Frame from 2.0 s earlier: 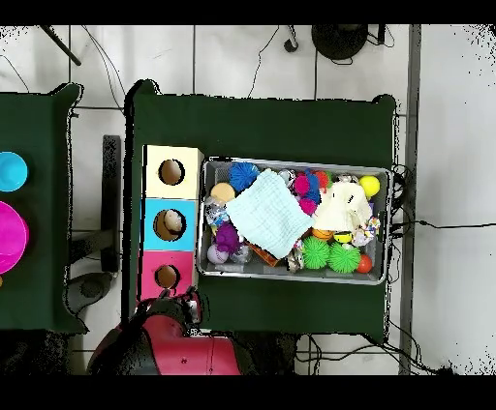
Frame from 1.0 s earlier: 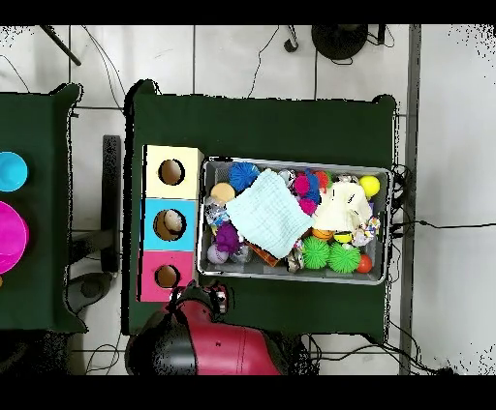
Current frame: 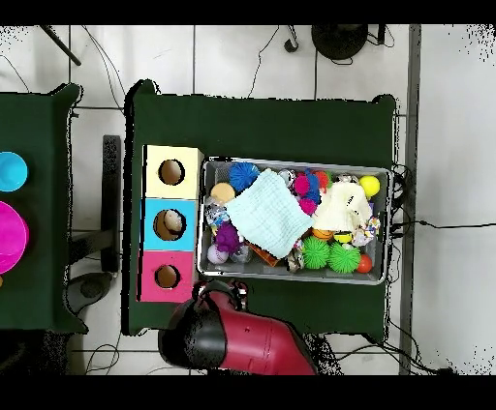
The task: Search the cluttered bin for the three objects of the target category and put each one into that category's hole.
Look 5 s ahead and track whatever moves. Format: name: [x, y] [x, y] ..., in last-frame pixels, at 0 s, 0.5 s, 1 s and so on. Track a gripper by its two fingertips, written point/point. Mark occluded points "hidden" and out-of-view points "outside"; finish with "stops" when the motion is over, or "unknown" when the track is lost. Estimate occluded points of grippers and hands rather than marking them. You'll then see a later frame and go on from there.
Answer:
gripper: [221, 279]/[238, 280] [216, 282]/[232, 282] [222, 270]/[238, 270] [230, 263]/[246, 264] [245, 261]/[260, 262] [257, 259]/[272, 261] [262, 255]/[276, 256] [258, 251]/[271, 252] [256, 248]/[270, 248] [253, 241]/[267, 241] [253, 238]/[267, 238]

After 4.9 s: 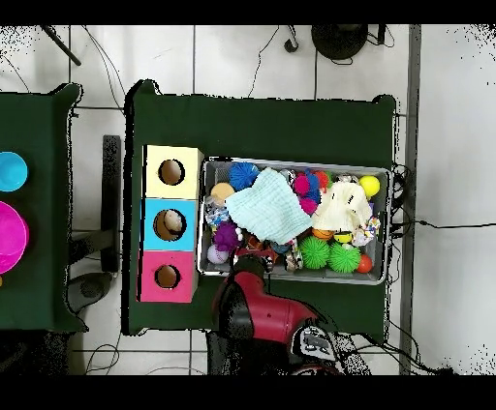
light blue cloth: [268, 207] [268, 207] [268, 207] [268, 207] [267, 204] [265, 201] [263, 200] [260, 206] [239, 236] [243, 244] [242, 250]
colorful patterned wrapper: hidden hidden hidden hidden [288, 226] [287, 224] [284, 223] [277, 234] [263, 266] [267, 275] [265, 282]
gripper: [253, 238]/[267, 238] [255, 239]/[269, 239] [266, 240]/[269, 241] [268, 239]/[268, 239] [268, 229]/[268, 229] [264, 219]/[264, 219] [260, 217]/[260, 217] [253, 228]/[253, 228] [240, 259]/[240, 259] [245, 271]/[245, 271] [245, 278]/[245, 278]

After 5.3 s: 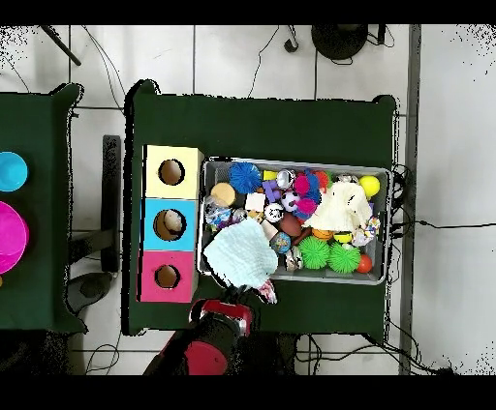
light blue cloth: [241, 255] [261, 259] [291, 255] [287, 248] [282, 240] [281, 234] [279, 228] [277, 223] stops
colorful patterned wrapper: [263, 287] [295, 284] [314, 285] [308, 271] [306, 255] [307, 242] [308, 230] [307, 216] [305, 210] stops
gripper: [243, 284]/[243, 284] [277, 284]/[277, 284] [301, 280]/[301, 280] [294, 267]/[294, 267] [290, 252]/[290, 252] [291, 241]/[291, 241] [292, 230]/[292, 230] [284, 223]/[299, 223] [283, 223]/[299, 223] [271, 216]/[288, 216] [255, 210]/[272, 210]

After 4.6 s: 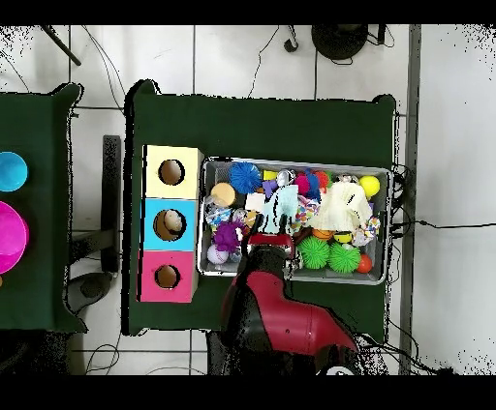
light blue cloth: [277, 220] [277, 222] [277, 222] [277, 222] [276, 222] [276, 222] [276, 220] [276, 219] [272, 219] [262, 221] [257, 222]
colorful patterned wrapper: [305, 210] [305, 210] [305, 210] [305, 210] [305, 210] [304, 211] [301, 212] [299, 212] [297, 212] [286, 217] [281, 220]
gripper: [269, 215]/[286, 215] [253, 211]/[269, 210] [251, 215]/[268, 215] [250, 219]/[266, 219] [251, 222]/[265, 222] [253, 226]/[268, 226] [251, 226]/[265, 227] [251, 221]/[265, 222] [245, 220]/[259, 222] [225, 225]/[239, 226] [219, 224]/[234, 225]

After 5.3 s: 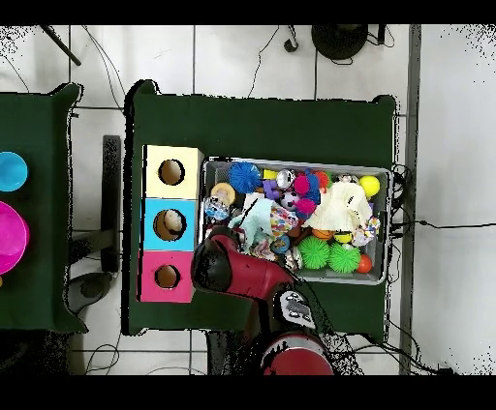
light blue cloth: [257, 222] [260, 221] [271, 227] [294, 248] [296, 248] [293, 251] [290, 258] stops
colorful patterned wrapper: [282, 220] [286, 219] [297, 219] [307, 236] stops
green spiky ball: [315, 253] [315, 253] [315, 253] [322, 253] stops
gripper: [223, 223]/[237, 225] [230, 222]/[245, 224] [259, 239]/[273, 242] [279, 260]/[292, 264] [283, 260]/[296, 265] [280, 266]/[294, 271] [269, 286]/[283, 291] [259, 300]/[273, 304] [259, 300]/[273, 305] [251, 298]/[265, 303] [244, 294]/[258, 299]

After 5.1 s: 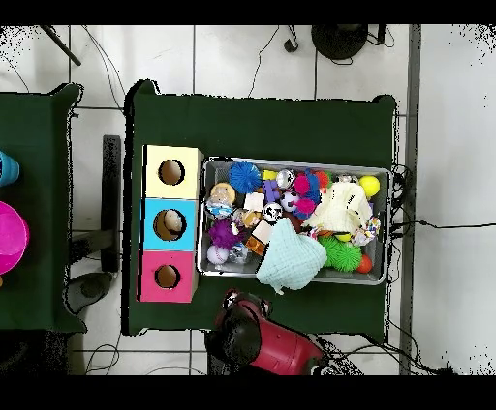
blue plastic cup: [3, 169] [5, 169] [9, 170] [13, 172] [17, 175] stops
gripper: [243, 292]/[257, 296] [240, 279]/[254, 283] [240, 274]/[254, 279] [240, 274]/[254, 278] [240, 274]/[254, 278] [240, 273]/[254, 277] [241, 265]/[255, 269] [241, 250]/[255, 254] [242, 239]/[256, 243] [246, 237]/[260, 242] [255, 236]/[269, 240]

